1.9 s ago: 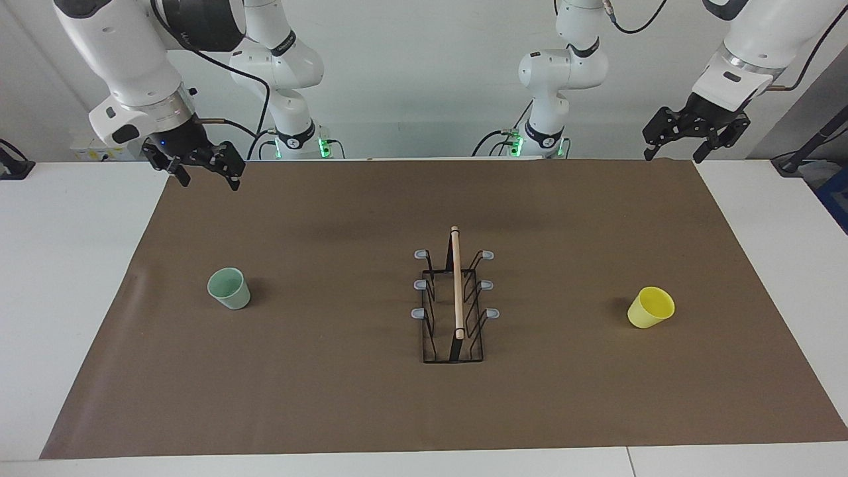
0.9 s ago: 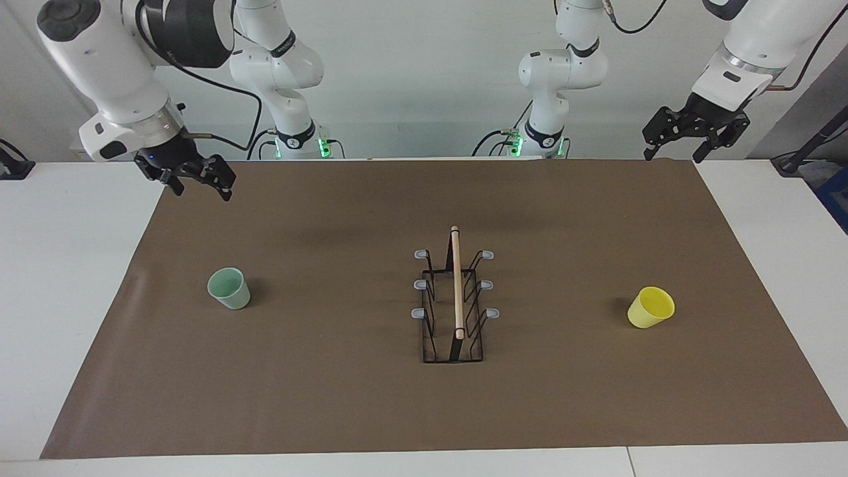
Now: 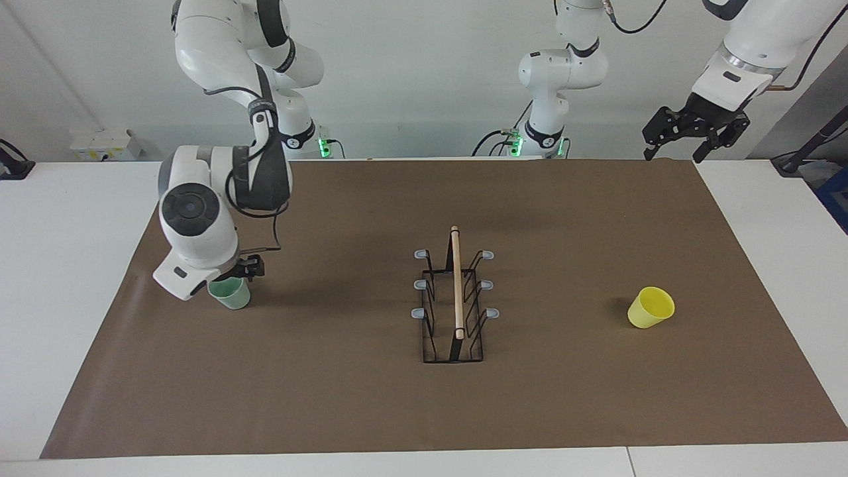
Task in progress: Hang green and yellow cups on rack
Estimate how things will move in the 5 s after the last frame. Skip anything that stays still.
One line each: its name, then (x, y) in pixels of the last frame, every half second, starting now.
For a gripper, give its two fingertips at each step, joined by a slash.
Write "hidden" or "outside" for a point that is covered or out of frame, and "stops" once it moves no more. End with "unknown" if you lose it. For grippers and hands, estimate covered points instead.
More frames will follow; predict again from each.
green cup: (229, 288) (229, 288) (229, 288) (229, 288) (229, 288) (228, 284) (228, 281) (228, 278) (247, 260) (266, 238) (277, 225)
robot's left gripper: (651, 157)/(697, 158) (651, 157)/(697, 158) (651, 157)/(697, 158) (651, 157)/(697, 158) (651, 157)/(697, 158) (655, 160)/(701, 162) (672, 199)/(715, 199) (688, 264)/(725, 258) (696, 316)/(711, 294) (707, 333)/(700, 300) (709, 336)/(689, 299)
robot's right gripper: (206, 285)/(251, 277) (232, 300)/(258, 273) (243, 307)/(252, 274) (238, 307)/(243, 273) (233, 303)/(239, 270) (225, 305)/(230, 273) (218, 305)/(223, 281) (222, 297)/(235, 275) (235, 276)/(254, 255) (250, 241)/(274, 222) (258, 232)/(285, 212)

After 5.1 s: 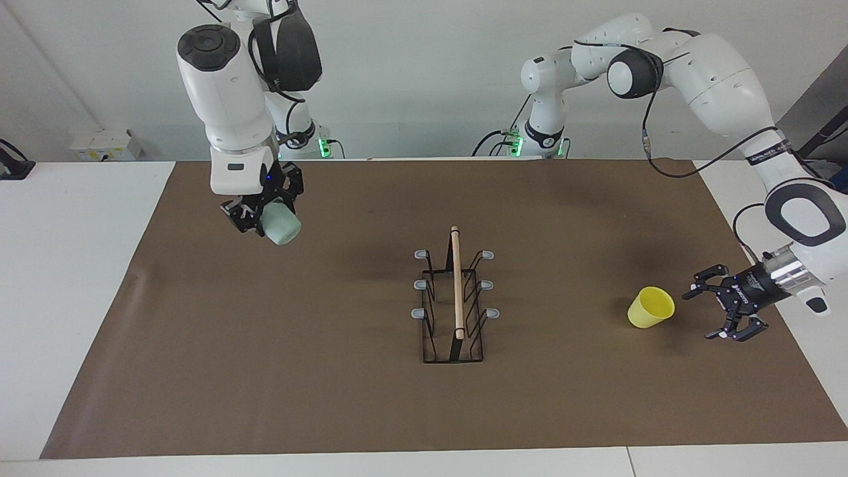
green cup: (278, 223) (312, 229) (342, 233) (374, 225) (392, 231) (406, 238) (412, 237) (418, 240) (423, 243) (423, 250) (421, 258)
yellow cup: (651, 307) (651, 307) (651, 307) (651, 307) (651, 307) (650, 307) (648, 307) (647, 306) (650, 299) (655, 289) (655, 278)
robot's left gripper: (709, 335)/(687, 299) (700, 327)/(674, 294) (696, 325)/(668, 293) (698, 331)/(667, 300) (683, 327)/(656, 296) (661, 328)/(636, 296) (656, 327)/(630, 296) (652, 325)/(630, 299) (654, 320)/(635, 297) (662, 307)/(646, 285) (667, 298)/(657, 278)
robot's right gripper: (261, 233)/(289, 214) (296, 241)/(325, 221) (331, 249)/(360, 228) (369, 239)/(393, 217) (390, 250)/(412, 227) (404, 256)/(425, 233) (412, 251)/(433, 230) (414, 254)/(435, 234) (420, 255)/(440, 235) (419, 262)/(439, 242) (418, 270)/(438, 250)

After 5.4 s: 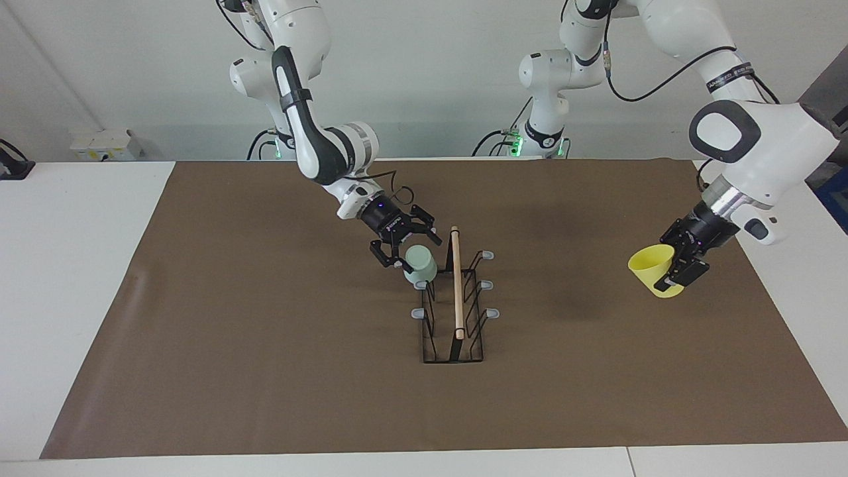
yellow cup: (656, 270) (630, 259) (603, 256) (576, 263) (540, 254) (523, 246) (511, 241) (506, 240) (508, 242) (509, 247) (497, 250)
robot's left gripper: (660, 288)/(655, 268) (628, 274)/(633, 255) (596, 268)/(611, 250) (570, 277)/(584, 260) (535, 268)/(551, 253) (515, 261)/(533, 248) (509, 255)/(526, 242) (502, 252)/(518, 240) (506, 255)/(522, 243) (505, 267)/(521, 254) (491, 265)/(508, 253)
robot's right gripper: (414, 270)/(440, 245) (380, 259)/(412, 237) (313, 277)/(349, 260) (271, 289)/(304, 270) (240, 287)/(266, 259) (234, 276)/(263, 248) (251, 258)/(288, 238) (229, 216)/(278, 209) (185, 171)/(238, 170) (173, 171)/(224, 172) (181, 180)/(231, 180)

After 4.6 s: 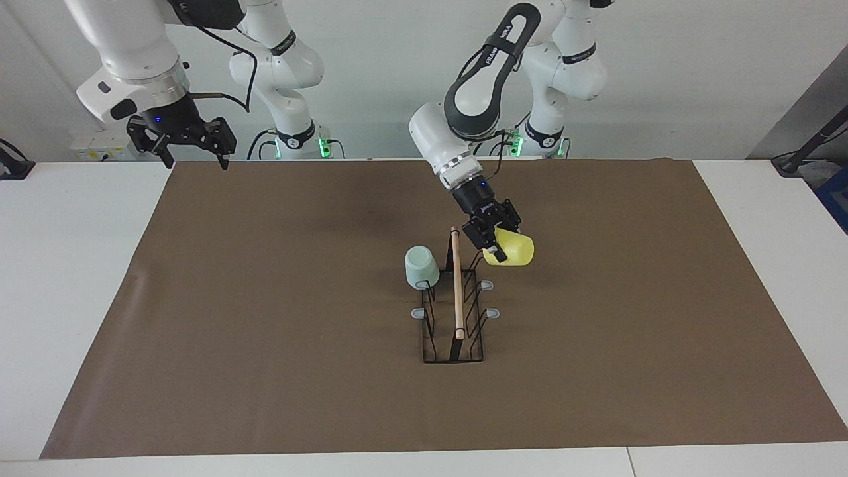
yellow cup: (509, 248) (494, 250) (492, 249) (486, 260) stops
robot's left gripper: (502, 270)/(518, 257) (491, 264)/(508, 251) (487, 262)/(504, 249) (483, 261)/(506, 245) (491, 255)/(518, 237) (509, 255)/(543, 236) (547, 273)/(585, 256) (580, 273)/(622, 259) (606, 250)/(652, 244) (629, 202)/(679, 205) (639, 178)/(687, 183)

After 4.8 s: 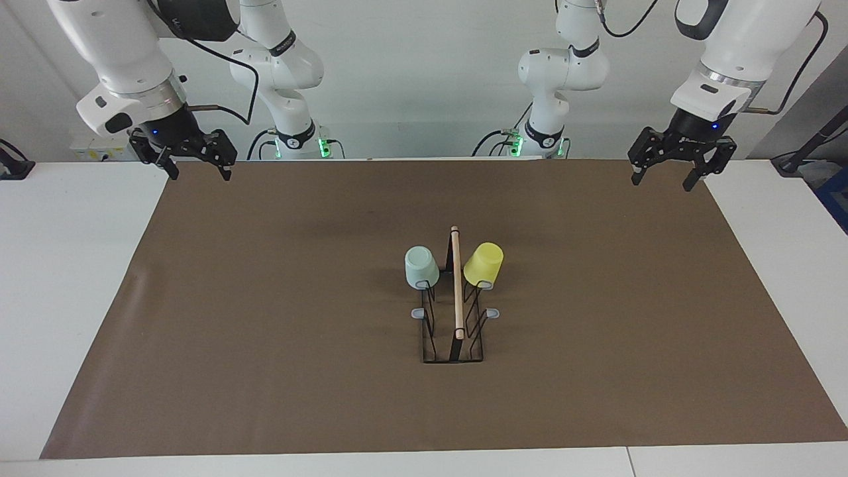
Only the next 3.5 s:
robot's left gripper: (638, 182)/(686, 187) (638, 173)/(685, 179) (628, 163)/(675, 169) (629, 158)/(676, 163) stops

